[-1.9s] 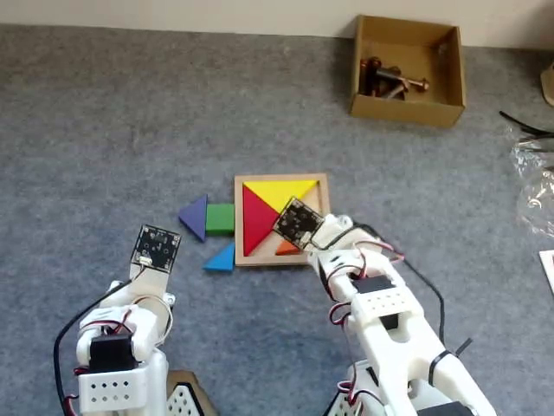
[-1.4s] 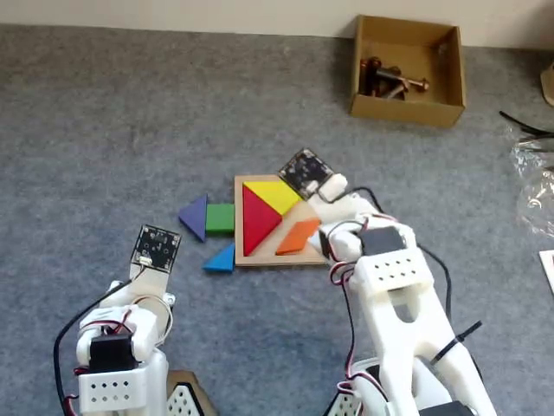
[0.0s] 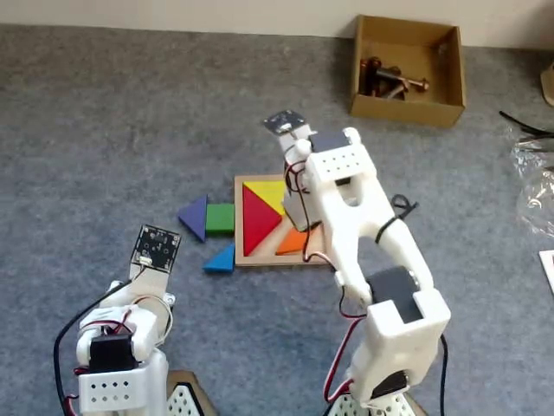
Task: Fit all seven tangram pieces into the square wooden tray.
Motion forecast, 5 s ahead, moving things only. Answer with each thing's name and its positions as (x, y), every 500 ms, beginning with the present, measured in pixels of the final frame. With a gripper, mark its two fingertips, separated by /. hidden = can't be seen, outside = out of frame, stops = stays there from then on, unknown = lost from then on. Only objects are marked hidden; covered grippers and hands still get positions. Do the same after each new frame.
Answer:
right gripper: (308, 229)/(316, 224) (302, 240)/(310, 235) (290, 251)/(298, 245) (287, 251)/(295, 245) (290, 242)/(298, 236) (294, 229)/(301, 223) (296, 211)/(304, 207) (306, 238)/(314, 232) (310, 249)/(317, 243) (308, 249)/(316, 243) (306, 242)/(314, 237)

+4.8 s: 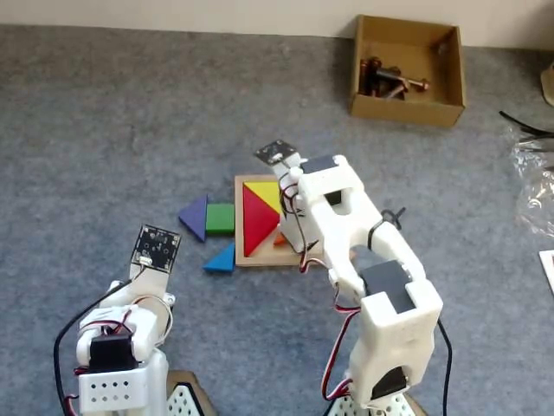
orange parallelogram piece: (294, 227) (294, 225) (294, 227) (297, 235) (305, 254) stops
square wooden tray: (283, 220) (283, 220) (283, 220) (284, 222) (287, 233) stops
large red triangle: (257, 219) (257, 219) (257, 219) (258, 222) (261, 233) stops
large yellow triangle: (280, 193) (280, 193) (280, 193) (281, 196) (286, 207) stops
right gripper: (307, 248)/(315, 243) (306, 236)/(313, 231) (306, 236)/(314, 232) (309, 245)/(316, 241) (316, 262)/(323, 257) (317, 250)/(325, 245) (313, 233)/(321, 228) (320, 236)/(329, 232) (335, 253)/(344, 248) (330, 260)/(339, 254) (326, 266)/(334, 260)

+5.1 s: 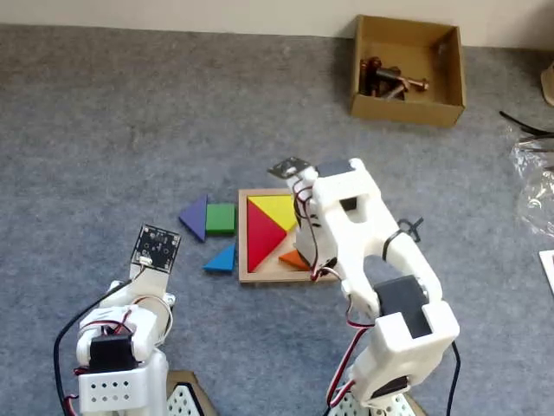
orange parallelogram piece: (308, 255) (305, 252) (298, 244) (297, 244) hidden hidden hidden (301, 232) stops
right gripper: (325, 268)/(333, 262) (321, 262)/(329, 256) (316, 249)/(324, 244) (316, 250)/(324, 244) (305, 254)/(313, 248) (294, 258)/(301, 252) (290, 258)/(297, 253) (309, 250)/(316, 244) (322, 244)/(329, 240) (329, 237)/(337, 233) (328, 221)/(336, 218)

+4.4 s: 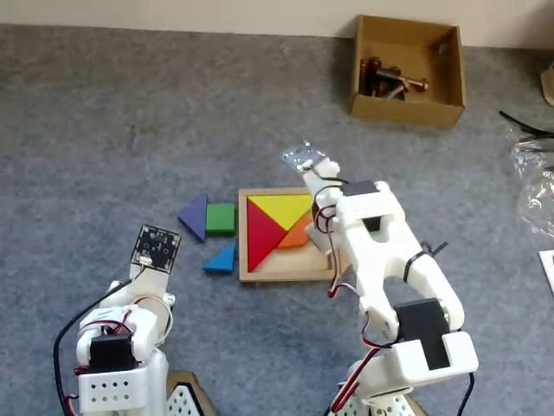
orange parallelogram piece: (301, 231) (301, 231) hidden hidden (301, 231) (301, 231) hidden (301, 231) (301, 229) (301, 227) (300, 219)
right gripper: (329, 240)/(337, 237) (328, 225)/(336, 221) (309, 228)/(317, 223) (281, 241)/(288, 236) (272, 248)/(278, 242) (276, 251)/(282, 245) (287, 244)/(294, 238) (305, 243)/(312, 237) (312, 237)/(319, 232) (315, 229)/(322, 224) (316, 220)/(323, 215)

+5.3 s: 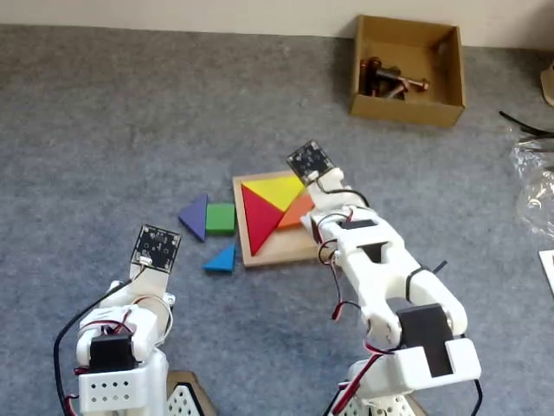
right gripper: (315, 212)/(322, 208) (314, 211)/(321, 206) (312, 210)/(319, 206) (311, 196)/(317, 191) (298, 206)/(304, 201) (285, 221)/(291, 215) (284, 225)/(290, 219) (289, 218)/(295, 212) (293, 208)/(299, 202) (294, 195)/(300, 190) (298, 198)/(304, 192)

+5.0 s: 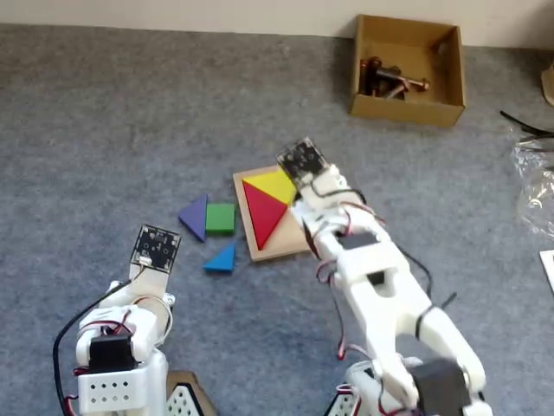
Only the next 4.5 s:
right gripper: (298, 198)/(304, 192) (345, 227)/(351, 224) (362, 231)/(370, 230) (367, 224)/(374, 223) (361, 227)/(371, 226) (359, 227)/(374, 226) (363, 227)/(383, 227) (362, 238)/(384, 238) (358, 244)/(380, 244) (352, 248)/(375, 247)

